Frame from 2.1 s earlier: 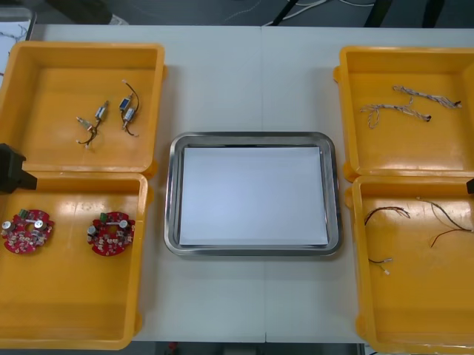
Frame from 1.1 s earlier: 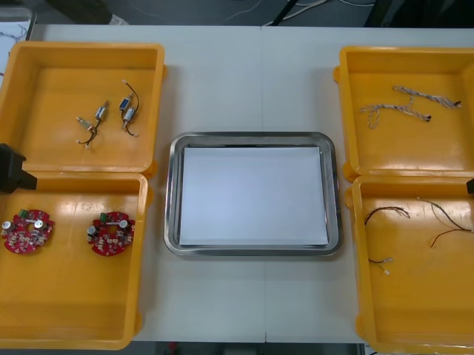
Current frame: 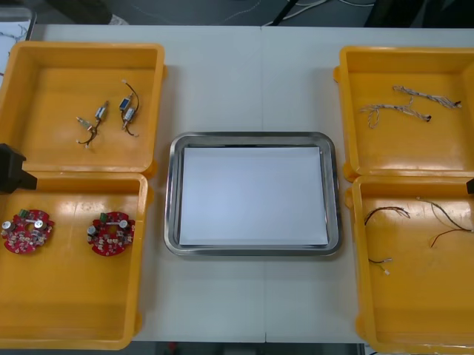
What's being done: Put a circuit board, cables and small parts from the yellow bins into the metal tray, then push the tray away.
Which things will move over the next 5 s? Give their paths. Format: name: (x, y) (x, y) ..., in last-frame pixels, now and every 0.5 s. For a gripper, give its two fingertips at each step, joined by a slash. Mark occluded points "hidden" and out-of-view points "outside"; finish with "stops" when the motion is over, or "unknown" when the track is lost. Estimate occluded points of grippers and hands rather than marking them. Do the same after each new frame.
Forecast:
robot's left gripper: (34, 185)/(4, 189) (34, 185)/(4, 189) (34, 185)/(4, 189) (34, 185)/(4, 189) (30, 203)/(9, 187) (3, 210)/outside outside (31, 214)/(6, 212) (51, 207)/(26, 205) (51, 216)/(27, 214) (49, 223)/(24, 222)
robot's right gripper: (469, 191)/outside (469, 191)/outside (469, 191)/outside (469, 191)/outside (457, 203)/outside (461, 211)/outside (464, 210)/outside (472, 209)/outside (472, 219)/outside (473, 229)/outside outside

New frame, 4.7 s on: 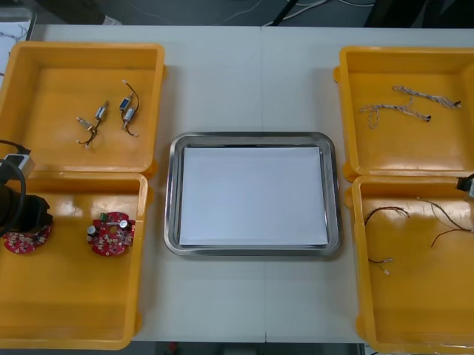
red round circuit board: (27, 231) (27, 231) (27, 231) (28, 233) (28, 242) (29, 250) (31, 257) (37, 262) (43, 267) stops
red, black and yellow cable: (453, 223) (453, 223) (453, 223) (452, 224) (444, 227) (437, 230) (431, 234) (428, 240) (425, 246) stops
robot's left gripper: (49, 221)/(25, 220) (50, 224)/(26, 223) (50, 225)/(32, 224) (47, 223)/(33, 223) (44, 223)/(38, 223) (45, 234)/(39, 234) (54, 255)/(48, 254) (62, 261)/(55, 261) (69, 261)/(50, 260) (63, 259)/(43, 258) (53, 248)/(33, 247)
robot's right gripper: outside (469, 235)/outside (463, 246)/(469, 224) (460, 246)/(467, 225) (460, 233)/(461, 233) (451, 239)/(451, 239) (437, 251)/(437, 251) (433, 264)/(434, 260) (435, 264)/(442, 242) (444, 261)/(451, 239) (444, 275)/(451, 253)

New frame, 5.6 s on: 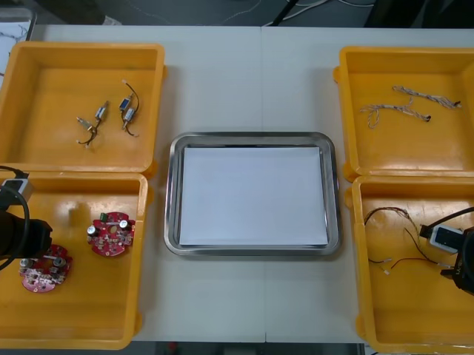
red round circuit board: (45, 269) (45, 269) (45, 269) (45, 269) (44, 269) (45, 243) (47, 217) (106, 193) (173, 199) (201, 212) (203, 211)
red, black and yellow cable: (424, 248) (424, 248) (425, 243) (428, 243) (467, 231) (452, 203) (437, 175) (413, 170) (401, 174) stops
robot's left gripper: (48, 243)/(29, 243) (47, 244)/(30, 244) (49, 242)/(32, 243) (50, 247)/(34, 247) (41, 249)/(38, 249) (41, 252)/(38, 252) (30, 219)/(27, 219) (97, 166)/(93, 166) (194, 179)/(190, 179) (194, 194)/(191, 193) (196, 190)/(193, 190)
robot's right gripper: (442, 272)/(449, 250) (435, 274)/(442, 252) (440, 262)/(440, 261) (445, 263)/(445, 262) outside outside outside (431, 187)/(431, 186) (422, 189)/(422, 187) stops

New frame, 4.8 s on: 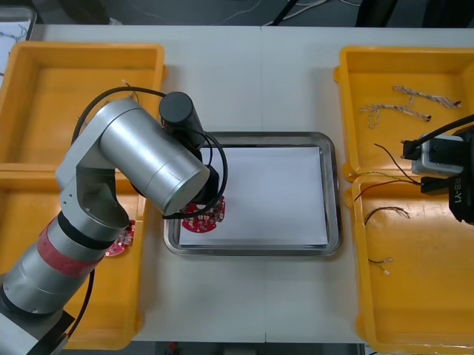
red, black and yellow cable: (401, 174) (403, 174) (402, 174) (401, 174) (400, 175) (399, 176) (394, 178) (369, 193) (336, 223) (317, 226) (310, 219)
robot's left gripper: (194, 191)/(191, 191) (198, 193)/(195, 193) (200, 194)/(197, 194) (200, 195)/(197, 195) (205, 195)/(191, 194) (204, 197)/(187, 195) (197, 181)/(174, 182) (135, 148)/(110, 147) (83, 155)/(58, 160) (75, 134)/(51, 140) (91, 125)/(67, 128)
robot's right gripper: (422, 189)/(422, 188) (423, 189)/(423, 188) (424, 190)/(424, 188) (423, 190)/(423, 189) (422, 191)/(422, 190) (421, 192)/(421, 191) (420, 192)/(420, 191) (391, 207)/(391, 206) (354, 237)/(354, 236) (332, 235)/(332, 233) (319, 226)/(319, 225)

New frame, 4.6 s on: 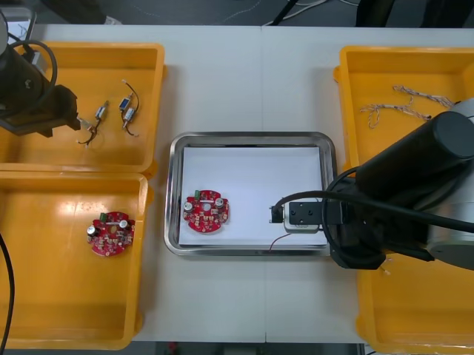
red, black and yellow cable: (313, 225) (310, 217) (299, 217) (289, 221) (286, 223) stops
small metal solenoid with wire: (97, 120) (97, 120) (97, 120) (97, 120) (95, 121) (91, 124) (87, 127) (85, 124) (85, 117) (92, 106) (143, 114)
small metal solenoid with wire: (87, 128) (87, 128) (87, 128) (87, 128) (90, 126) (95, 123) (100, 120) stops
robot's left gripper: (78, 127)/(54, 133) (88, 127)/(65, 130) (76, 126)/(54, 132) (71, 113)/(54, 127) (87, 110)/(71, 124) (91, 120)/(76, 133) (84, 126)/(80, 130) (84, 130)/(79, 134) (82, 126)/(76, 130) (98, 101)/(91, 105) (152, 106)/(145, 108)
robot's right gripper: (327, 233)/(327, 231) (319, 226)/(319, 225) (303, 225)/(303, 224) (292, 229)/(292, 228) (291, 236)/(291, 220) (290, 242)/(290, 218) (304, 222)/(306, 196) (332, 174)/(347, 153) (377, 156)/(401, 145) (434, 149)/(465, 149) outside

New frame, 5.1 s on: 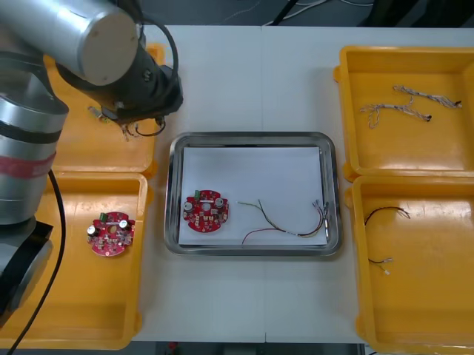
small metal solenoid with wire: (154, 117) (183, 161) (187, 162) (192, 162) stops
white twisted cable bundle: (394, 113) (394, 113) (394, 113) (394, 113) (394, 113) (394, 113) (394, 113) (396, 112) (397, 111) (396, 116) (405, 123)
robot's left gripper: (165, 113)/(158, 114) (194, 160)/(187, 160) (190, 166)/(183, 166) (200, 163)/(193, 163) (200, 163)/(194, 163) (200, 161)/(194, 161) (200, 161)/(194, 161) (201, 162)/(195, 162) (204, 162)/(193, 163) (205, 164)/(191, 164) (199, 156)/(184, 158)
robot's right gripper: outside outside (453, 121)/outside (433, 97)/(460, 96) (401, 100)/(424, 93) (398, 105)/(418, 96) (393, 106)/(414, 98) (394, 110)/(414, 103) (400, 109)/(404, 108) (401, 117)/(402, 117) (414, 124)/(414, 124)

